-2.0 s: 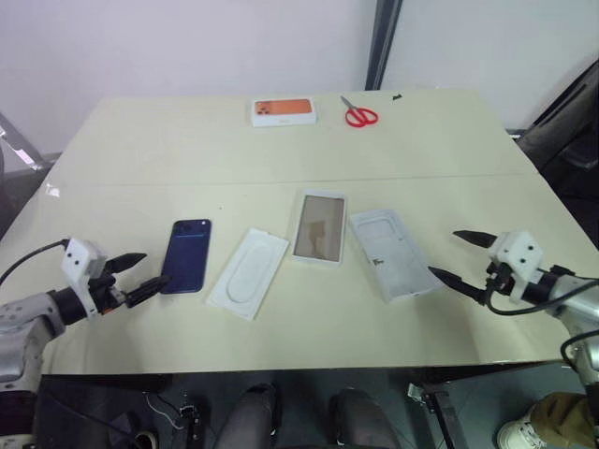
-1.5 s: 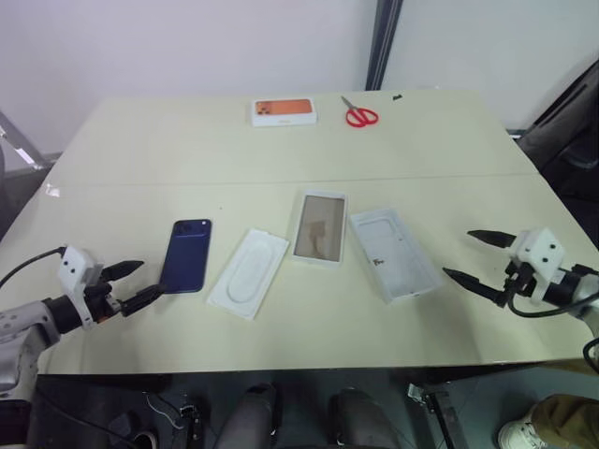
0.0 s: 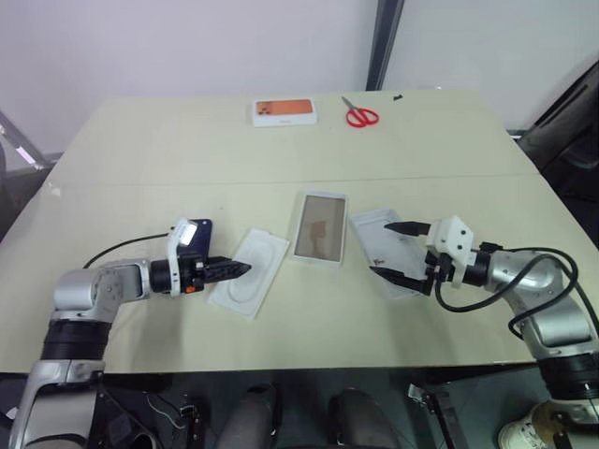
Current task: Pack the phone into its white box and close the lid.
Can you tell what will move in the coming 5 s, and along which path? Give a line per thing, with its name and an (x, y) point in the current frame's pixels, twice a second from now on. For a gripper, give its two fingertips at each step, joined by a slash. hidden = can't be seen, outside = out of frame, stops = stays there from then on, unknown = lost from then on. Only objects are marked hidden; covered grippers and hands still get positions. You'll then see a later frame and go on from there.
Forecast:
white moulded insert tray: (249, 273) (256, 278) (253, 251) (258, 230) (263, 217) (275, 225) (285, 237) (291, 243) (291, 243) (287, 251) (285, 251)
white box base with brown interior: (320, 228) (323, 228) (323, 227) (320, 228) (303, 238) (290, 248) (289, 248) (290, 248) (290, 248) (287, 253) (285, 253)
left gripper: (234, 261)/(252, 267) (235, 270)/(245, 271) (233, 251)/(239, 249) (238, 231)/(243, 229) (242, 220)/(248, 217) (254, 227)/(260, 225) (255, 230)/(265, 228) (236, 214)/(255, 215) (213, 226)/(235, 242) (214, 223)/(237, 239) (188, 243)/(206, 250)
right gripper: (384, 226)/(369, 267) (385, 224)/(370, 266) (346, 233)/(333, 270) (315, 252)/(309, 273) (297, 261)/(293, 279) (311, 253)/(302, 288) (331, 233)/(323, 259) (312, 209)/(305, 222) (286, 245)/(284, 248) (279, 269)/(276, 272) (251, 259)/(248, 262)

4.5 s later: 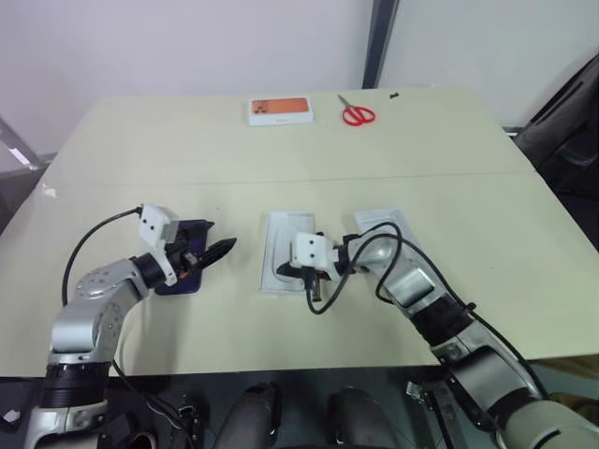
dark blue phone: (186, 255) (180, 257) (174, 259) (187, 258) (202, 254) (206, 249) (205, 248) (207, 243) (218, 226) (222, 229) (226, 231)
left gripper: (214, 223)/(237, 239) (188, 243)/(206, 250) (161, 263)/(176, 260) (170, 262)/(186, 259) (186, 259)/(199, 254) (199, 257)/(209, 252) (199, 256)/(207, 253) (201, 252)/(208, 248) (215, 236)/(222, 232) (219, 239)/(226, 235) (223, 240)/(230, 237)
right gripper: (279, 269)/(276, 272) (251, 259)/(248, 262) (223, 249)/(219, 253) (208, 266)/(205, 270) (213, 268)/(210, 272) (216, 269)/(213, 272) (221, 266)/(218, 270) (241, 264)/(239, 275) (281, 275)/(280, 304) (282, 281)/(282, 301) (281, 280)/(281, 303)

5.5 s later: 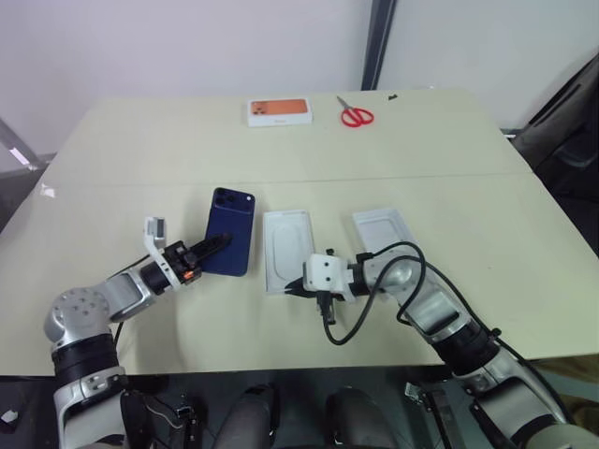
dark blue phone: (228, 232) (247, 214) (254, 225) (271, 246) (284, 249) (284, 249) (308, 250) (333, 251) (346, 251) stops
white moulded insert tray: (289, 251) (279, 251) (282, 250) (282, 250) (285, 250) (285, 250) (309, 251) (334, 252) (346, 251) stops
white box base with brown interior: (289, 253) (279, 253) (282, 252) (282, 252) (285, 251) (285, 251) (309, 252) (334, 253) (346, 252) stops
white box lid with blue phone picture: (396, 254) (396, 254) (396, 254) (396, 254) (396, 254) (396, 254) (412, 254) (428, 254) (438, 254) stops
left gripper: (226, 240)/(232, 237) (244, 223)/(251, 218) (250, 236)/(256, 231) (255, 242)/(262, 237) (251, 237)/(260, 232) (241, 245)/(248, 242) (273, 243)/(280, 241) (305, 241)/(311, 239) (318, 239)/(326, 239) (296, 228)/(311, 237) (274, 216)/(296, 235)
right gripper: (285, 286)/(285, 292) (271, 287)/(270, 293) (300, 246)/(292, 287) (323, 233)/(313, 272) (323, 228)/(311, 267) (316, 238)/(314, 241) (340, 236)/(338, 240) (364, 235)/(362, 238) (377, 231)/(373, 236) (392, 229)/(377, 245) (407, 227)/(381, 254)

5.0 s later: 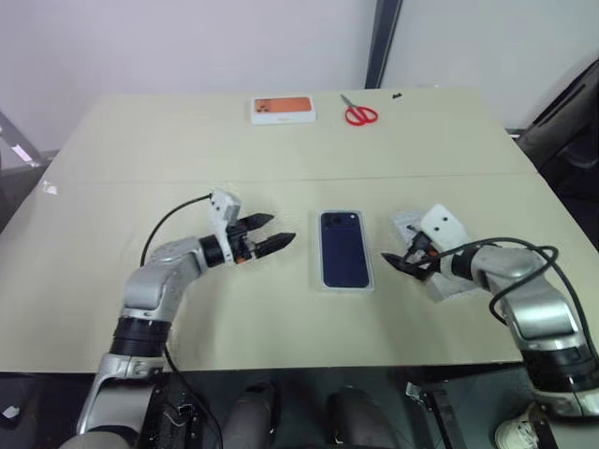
white box lid with blue phone picture: (438, 254) (438, 254) (438, 254) (430, 249) (401, 177) (356, 192) (322, 208) (301, 218) (311, 227) (322, 237) (332, 252)
left gripper: (274, 216)/(296, 235) (254, 240)/(262, 278) (262, 241)/(271, 279) (265, 240)/(277, 277) (262, 231)/(276, 267) (260, 226)/(276, 258) (258, 220)/(276, 250) (261, 219)/(279, 244) (283, 227)/(296, 240) (306, 236)/(312, 236) (304, 239)/(311, 238)
right gripper: (407, 227)/(381, 254) (423, 239)/(398, 266) (420, 254)/(399, 278) (413, 263)/(410, 271) (386, 188)/(381, 188) (344, 199)/(339, 198) (315, 210)/(310, 207) (299, 213)/(294, 211) (321, 217)/(316, 216) (343, 221)/(338, 221) (383, 215)/(364, 224)

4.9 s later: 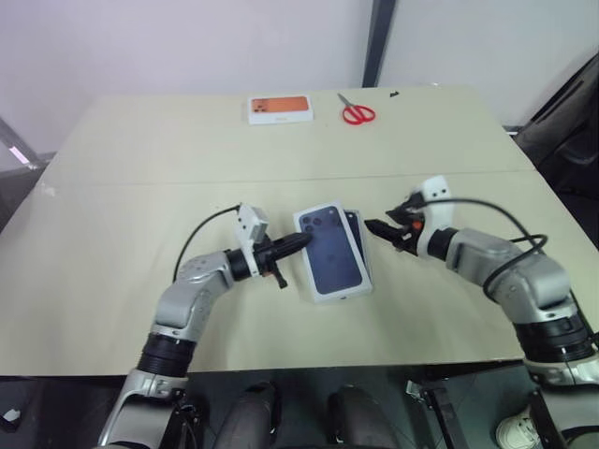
white box lid with blue phone picture: (332, 252) (333, 252) (339, 247) (344, 243) (346, 244) (346, 245) stops
left gripper: (306, 237)/(313, 236) (297, 249)/(303, 248) (301, 245)/(307, 245) (309, 237)/(315, 236) (311, 239)/(316, 239) (311, 243)/(317, 243) (312, 244)/(319, 244) (312, 243)/(318, 243) (314, 239)/(319, 238) (317, 229)/(323, 228) (323, 238)/(330, 237)
right gripper: (386, 212)/(364, 222) (371, 226)/(362, 231) (367, 231)/(364, 234) (371, 234)/(368, 236) (373, 235)/(369, 237) (373, 236)/(370, 238) (375, 237)/(372, 239) (375, 238)/(372, 240) (373, 227)/(370, 229) (372, 208)/(367, 210) (361, 235)/(357, 237)

